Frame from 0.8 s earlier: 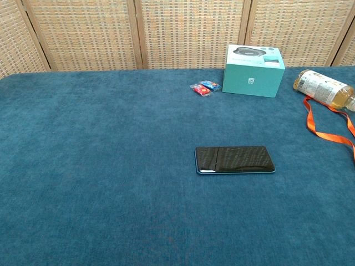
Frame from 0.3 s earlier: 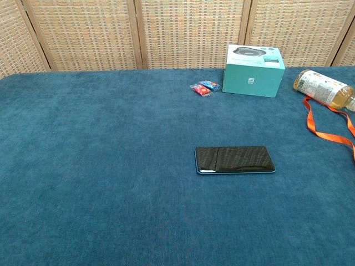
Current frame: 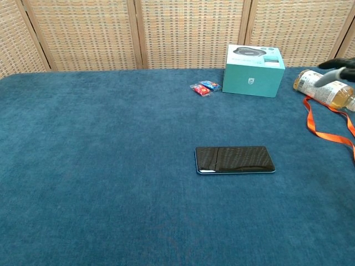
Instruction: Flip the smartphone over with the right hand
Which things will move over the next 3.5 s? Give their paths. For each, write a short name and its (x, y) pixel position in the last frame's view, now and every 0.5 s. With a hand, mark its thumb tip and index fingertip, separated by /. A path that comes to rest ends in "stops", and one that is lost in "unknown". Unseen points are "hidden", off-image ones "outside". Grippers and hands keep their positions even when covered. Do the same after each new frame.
light blue smartphone: (235, 160) (235, 160) (235, 160) (235, 160) (236, 148) (237, 134) (232, 135) (232, 135)
right robot hand: (354, 123)/(316, 85) (258, 157)/(229, 124) (237, 174)/(210, 146) (231, 176)/(204, 150) (232, 156)/(211, 143) (233, 131)/(220, 130) (237, 116)/(226, 108) (234, 97)/(215, 74)

